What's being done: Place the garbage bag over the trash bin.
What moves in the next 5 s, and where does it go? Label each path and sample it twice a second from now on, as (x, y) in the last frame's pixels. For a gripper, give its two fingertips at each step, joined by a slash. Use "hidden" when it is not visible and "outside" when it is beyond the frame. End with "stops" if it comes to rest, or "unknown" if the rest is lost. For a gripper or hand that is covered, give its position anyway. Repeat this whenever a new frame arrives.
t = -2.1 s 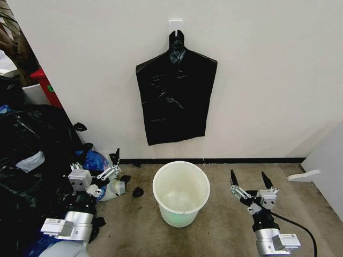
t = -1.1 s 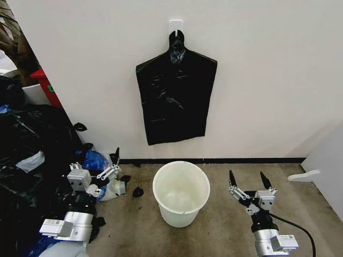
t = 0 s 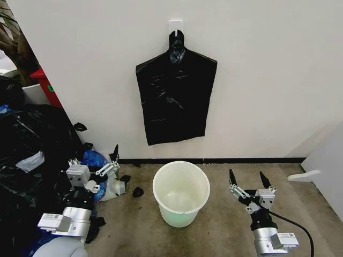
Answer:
small black plastic tab: (177, 54) (177, 54) (177, 54) (177, 54) (177, 54) (177, 54) (177, 54) (177, 54) (176, 53) (176, 54) (177, 67)
robot's left gripper: (86, 145)/(116, 147) (80, 144)/(110, 145) (80, 144)/(109, 145) (80, 144)/(110, 145) (80, 143)/(110, 144) (74, 142)/(104, 143) (72, 143)/(103, 144) (67, 143)/(100, 144) (67, 144)/(100, 145) (67, 144)/(100, 145) (70, 144)/(103, 145)
robot's right gripper: (257, 171)/(232, 170) (254, 163)/(231, 161) (241, 149)/(224, 142) (225, 140)/(208, 135) (237, 144)/(219, 140) (215, 108)/(204, 97) (190, 75)/(184, 56) (183, 65)/(177, 44) (180, 57)/(174, 37) (177, 51)/(174, 43) (176, 62)/(176, 62)

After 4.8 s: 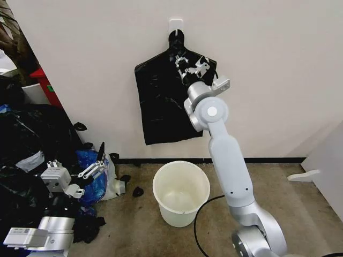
small black plastic tab: (176, 57) (178, 81) (180, 110) (180, 133) (183, 143) (188, 149) (192, 155) (184, 194) (180, 199) stops
robot's left gripper: (68, 144)/(101, 144) (71, 144)/(104, 145) (74, 143)/(106, 143) (75, 142)/(107, 143) (77, 142)/(108, 143) (77, 142)/(108, 143) (77, 142)/(108, 143) (78, 142)/(109, 144) (80, 145)/(111, 147) (81, 144)/(112, 147) (88, 145)/(118, 149)
robot's right gripper: (176, 54)/(175, 54) (177, 78)/(177, 78) (178, 113)/(178, 113) (179, 137)/(179, 137) (179, 156)/(179, 156) (179, 160)/(179, 160) (189, 153)/(188, 152) (225, 121)/(211, 118) (204, 109)/(180, 106) (209, 116)/(188, 114) (201, 106)/(192, 104)

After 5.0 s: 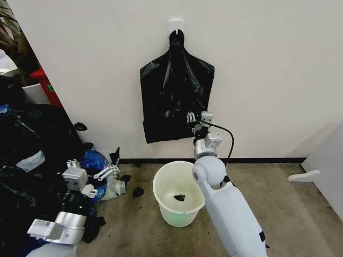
black garbage bag: (176, 98) (176, 98) (176, 99) (176, 101) (176, 103) (175, 104) (176, 109) (177, 115) (192, 126) (191, 144) (185, 164)
robot's left gripper: (88, 145)/(118, 149) (102, 123)/(128, 133) (119, 119)/(141, 127) (142, 106)/(163, 113) (148, 102)/(168, 108) (144, 99)/(154, 102) (136, 103)/(136, 103) (143, 126)/(143, 126) (162, 128)/(162, 128) (163, 150)/(163, 150) (151, 169)/(151, 169)
robot's right gripper: (201, 106)/(192, 104) (198, 98)/(198, 98) (186, 94)/(186, 94) (189, 98)/(189, 98) (188, 96)/(188, 96) (190, 97)/(190, 97) (195, 104)/(195, 104) (204, 123)/(204, 123) (231, 133)/(231, 133) (227, 147)/(227, 147) (217, 168)/(217, 168)

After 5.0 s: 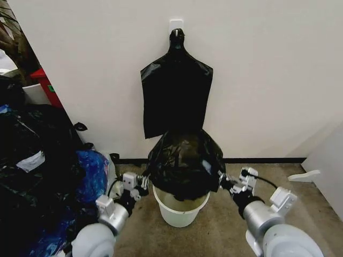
black garbage bag: (185, 164) (184, 190) (184, 195) (181, 197) (182, 189) (184, 182) (186, 180) stops
robot's left gripper: (151, 169)/(151, 169) (146, 203)/(146, 203) (146, 207)/(146, 207) (150, 201)/(151, 201) (149, 191)/(149, 191) (153, 189)/(153, 189) (149, 188)/(149, 188) (151, 184)/(151, 185) (149, 180)/(150, 180) (150, 179)/(150, 179) (150, 173)/(150, 173)
robot's right gripper: (217, 168)/(217, 168) (221, 199)/(221, 199) (220, 203)/(220, 203) (209, 201)/(209, 201) (211, 188)/(211, 188) (211, 185)/(211, 185) (214, 180)/(214, 180) (224, 183)/(220, 181) (235, 182)/(221, 176) (233, 161)/(208, 165) (209, 181)/(192, 184)

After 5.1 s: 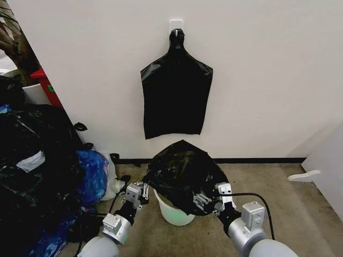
black garbage bag: (186, 178) (187, 178) (185, 178) (186, 177) (180, 186) (178, 188) (179, 184) (180, 182) (181, 191) stops
robot's left gripper: (150, 173)/(150, 173) (150, 172)/(150, 173) (150, 172)/(150, 172) (147, 172)/(147, 172) (139, 187)/(139, 187) (137, 197)/(137, 197) (140, 185)/(140, 185) (137, 176)/(137, 176) (141, 182)/(141, 182) (143, 184)/(143, 184) (144, 187)/(144, 187)
robot's right gripper: (208, 183)/(192, 186) (210, 193)/(197, 196) (208, 192)/(205, 192) (215, 185)/(215, 185) (215, 190)/(215, 190) (215, 207)/(215, 207) (215, 205)/(215, 205) (217, 190)/(217, 190) (215, 201)/(215, 201) (212, 191)/(212, 191) (209, 190)/(209, 190)

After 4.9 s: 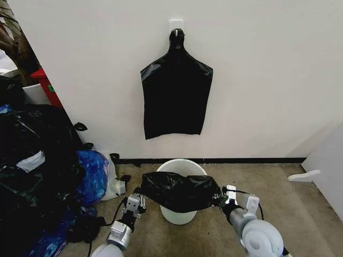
robot's left gripper: (145, 186)/(145, 186) (147, 193)/(147, 193) (147, 193)/(147, 193) (149, 194)/(149, 194) (148, 192)/(151, 193) (139, 191)/(152, 195) (130, 195)/(150, 201) (130, 197)/(149, 204) (133, 204)/(155, 211) (126, 176)/(149, 177) (114, 174)/(137, 177)
robot's right gripper: (209, 190)/(209, 190) (206, 194)/(205, 194) (208, 194)/(208, 194) (208, 195)/(208, 195) (212, 194)/(206, 193) (218, 196)/(203, 195) (221, 198)/(204, 198) (227, 201)/(210, 202) (235, 197)/(216, 199) (238, 154)/(222, 156) (223, 141)/(210, 147)

